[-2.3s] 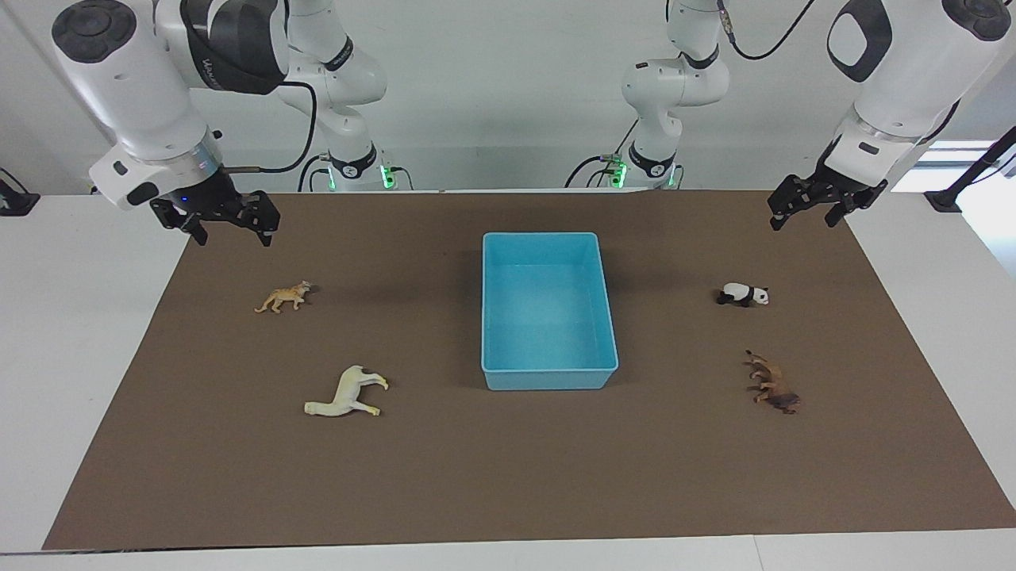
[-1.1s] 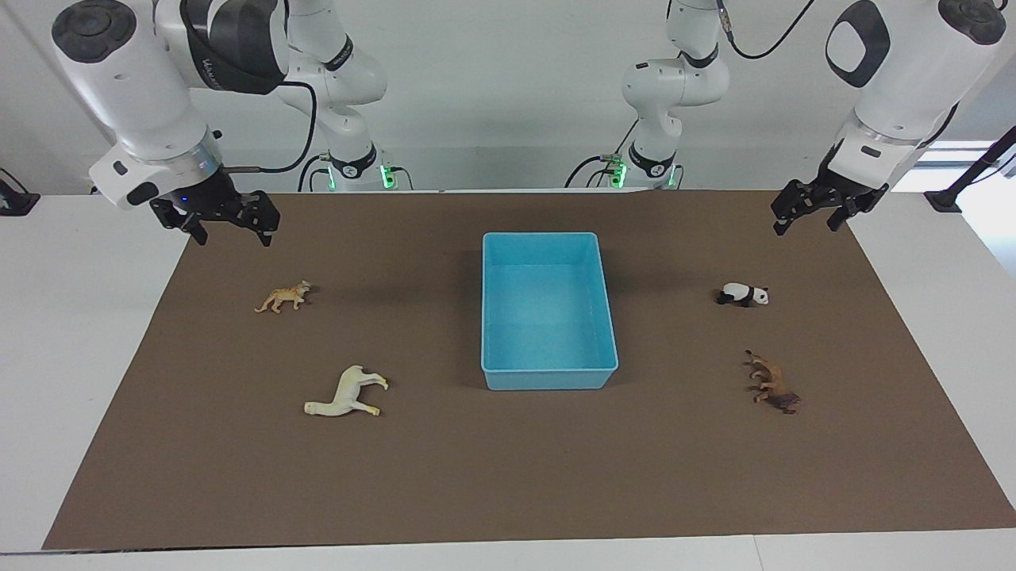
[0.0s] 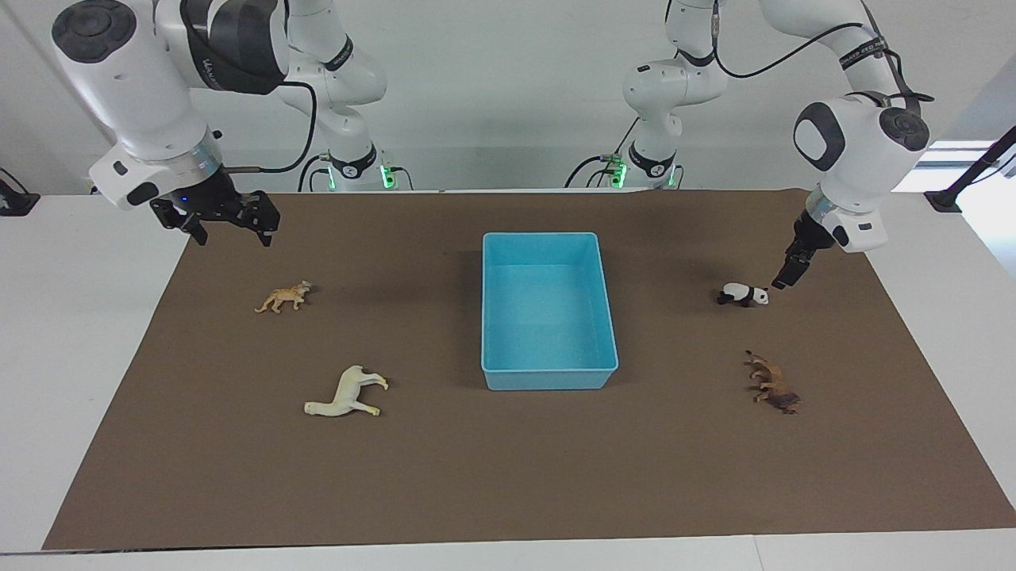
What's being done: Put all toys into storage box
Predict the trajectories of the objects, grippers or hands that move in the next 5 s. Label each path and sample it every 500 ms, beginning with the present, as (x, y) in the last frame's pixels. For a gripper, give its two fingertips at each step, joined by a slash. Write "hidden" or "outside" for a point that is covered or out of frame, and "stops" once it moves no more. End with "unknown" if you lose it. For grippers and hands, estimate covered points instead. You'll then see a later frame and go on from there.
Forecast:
black and white toy panda: (743, 295) (743, 295) (743, 295) (743, 295) (740, 291) (638, 261) (582, 275) (573, 295) stops
robot's left gripper: (783, 286)/(790, 255) (763, 304)/(754, 270) (760, 312)/(748, 279) (750, 309)/(742, 289) (738, 299)/(734, 284) (634, 268)/(636, 253) (573, 266)/(578, 253) (577, 272)/(589, 243) (691, 293)/(704, 265) (801, 320)/(828, 298) (793, 392)/(828, 374)
robot's right gripper: (205, 240)/(265, 241) (207, 238)/(267, 239) (183, 247)/(241, 252) (213, 292)/(259, 306) (227, 294)/(248, 327) (236, 279)/(250, 313) (270, 272)/(272, 308) (279, 272)/(280, 306) (281, 281)/(282, 313) (285, 287)/(287, 308) (277, 298)/(280, 309)

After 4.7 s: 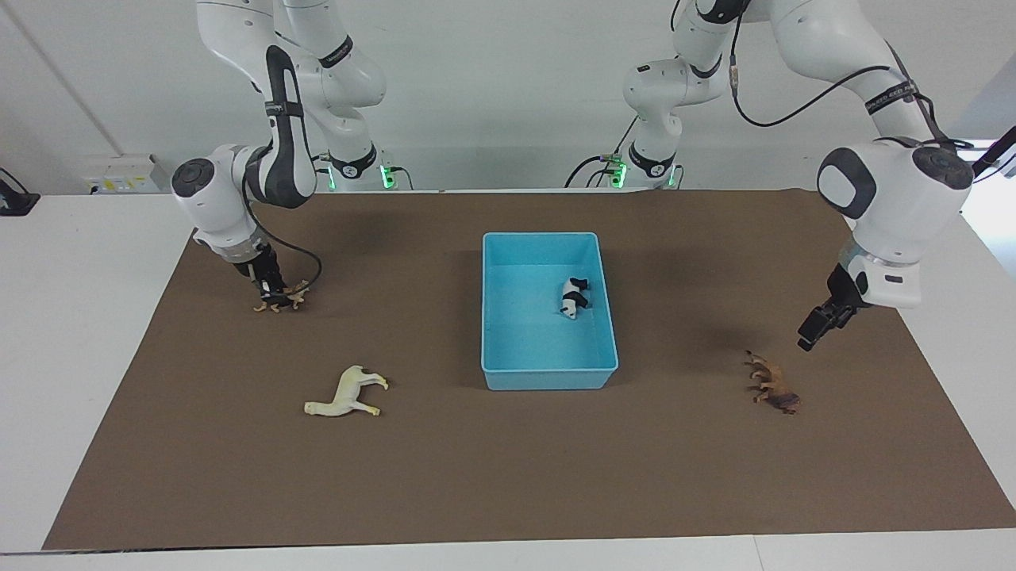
orange toy tiger: (283, 297) (298, 307) (400, 302) (539, 286) (536, 326) (535, 343) stops
brown toy lion: (773, 384) (773, 384) (773, 384) (765, 376) (726, 339) (620, 306) (549, 300) (541, 298) stops
cream toy horse: (348, 393) (348, 393) (348, 393) (348, 393) (348, 393) (348, 393) (348, 393) (348, 393) (348, 393) (328, 385) (475, 313)
robot's left gripper: (807, 356)/(837, 335) (777, 404)/(817, 393) (757, 396)/(798, 388) (768, 389)/(787, 385) (757, 362)/(773, 355) (581, 303)/(597, 295) (546, 296)/(576, 281) (659, 250)/(698, 233) (751, 228)/(800, 222) stops
robot's right gripper: (283, 293)/(285, 305) (276, 300)/(281, 313) (420, 298)/(430, 308) (537, 276)/(552, 286) (486, 279)/(522, 301) (312, 335)/(357, 348) (301, 364)/(350, 365) (315, 384)/(361, 386) (322, 390)/(363, 393) (319, 384)/(339, 387) (468, 307)/(489, 313)

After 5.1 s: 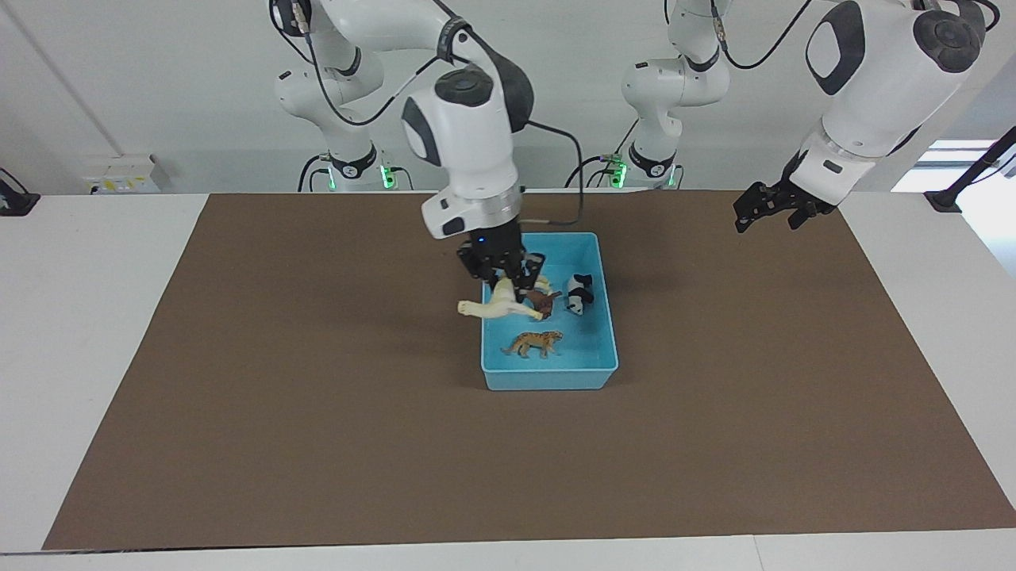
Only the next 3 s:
cream toy horse: (505, 298) (541, 295) (537, 331) (537, 347) stops
robot's right gripper: (505, 293)/(526, 298) (532, 292)/(554, 297) (504, 292)/(551, 303) (334, 312)/(389, 317) (212, 259)/(269, 265) (192, 258)/(249, 262) (194, 256)/(250, 260)

